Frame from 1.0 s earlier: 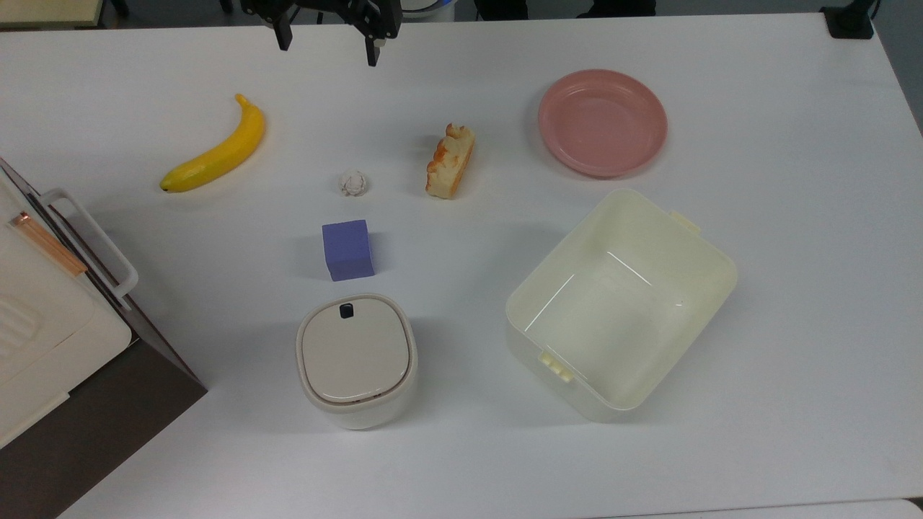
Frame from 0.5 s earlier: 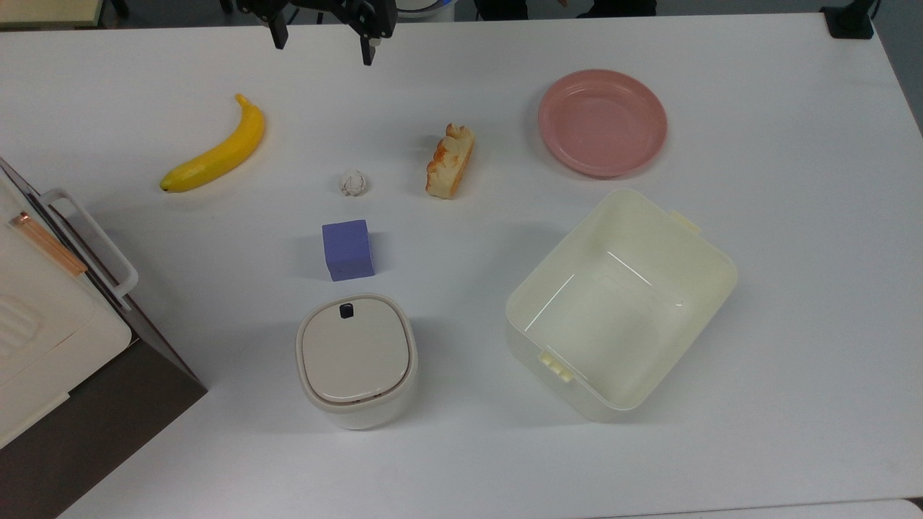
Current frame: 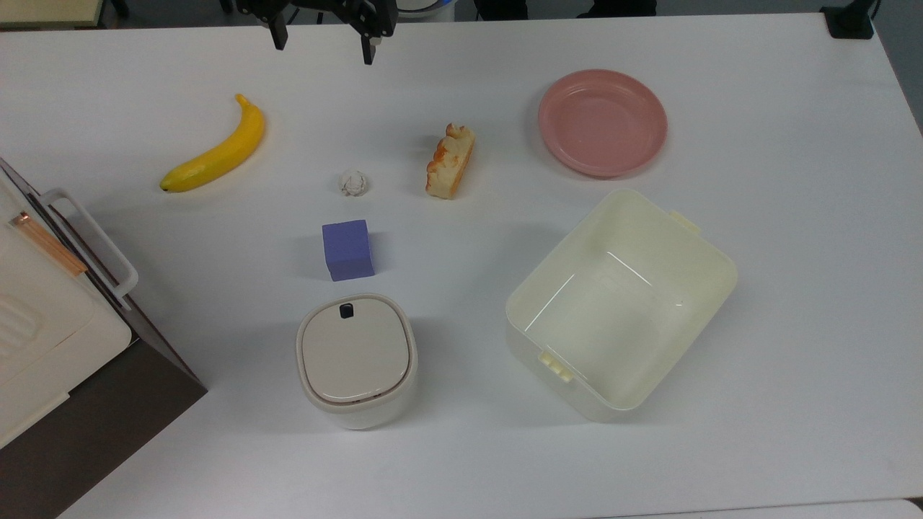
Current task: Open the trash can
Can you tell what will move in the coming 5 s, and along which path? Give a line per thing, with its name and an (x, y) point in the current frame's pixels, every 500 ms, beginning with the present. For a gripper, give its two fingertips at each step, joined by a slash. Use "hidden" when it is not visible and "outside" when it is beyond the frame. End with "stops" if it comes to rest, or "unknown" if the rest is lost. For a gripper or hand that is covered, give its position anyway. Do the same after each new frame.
gripper: (286, 45)/(366, 59) (289, 40)/(369, 51) (290, 41)/(370, 50) (291, 41)/(372, 46) (291, 41)/(372, 46) (293, 43)/(370, 47) (318, 112)/(329, 114) (331, 234)/(332, 234) (347, 289)/(348, 289) (337, 292)/(337, 293) (335, 304)/(336, 304)

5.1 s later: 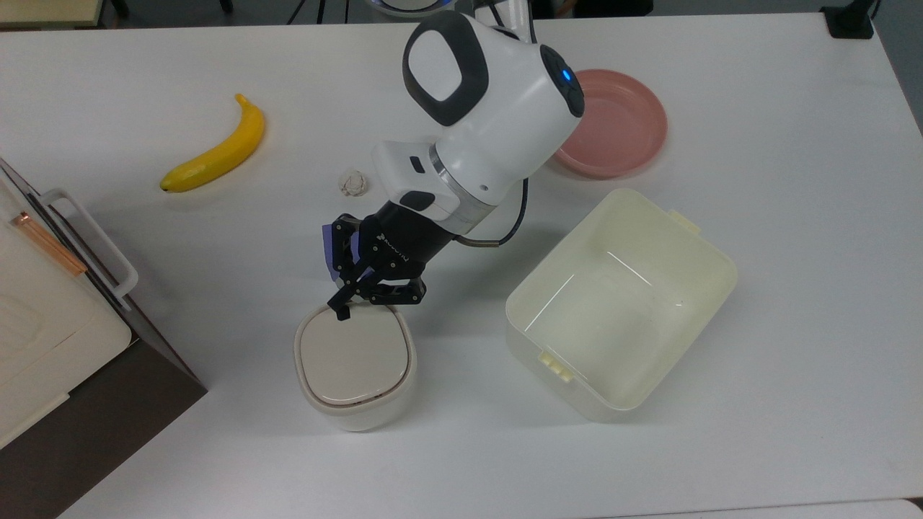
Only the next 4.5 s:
gripper: (335, 304)/(335, 305) (336, 304)/(336, 304) (321, 291)/(321, 292) (323, 294)/(324, 295) (320, 314)/(320, 315) (324, 316)/(324, 316) (287, 277)/(288, 277) (326, 95)/(326, 96) (326, 62)/(366, 65) (306, 52)/(386, 59)

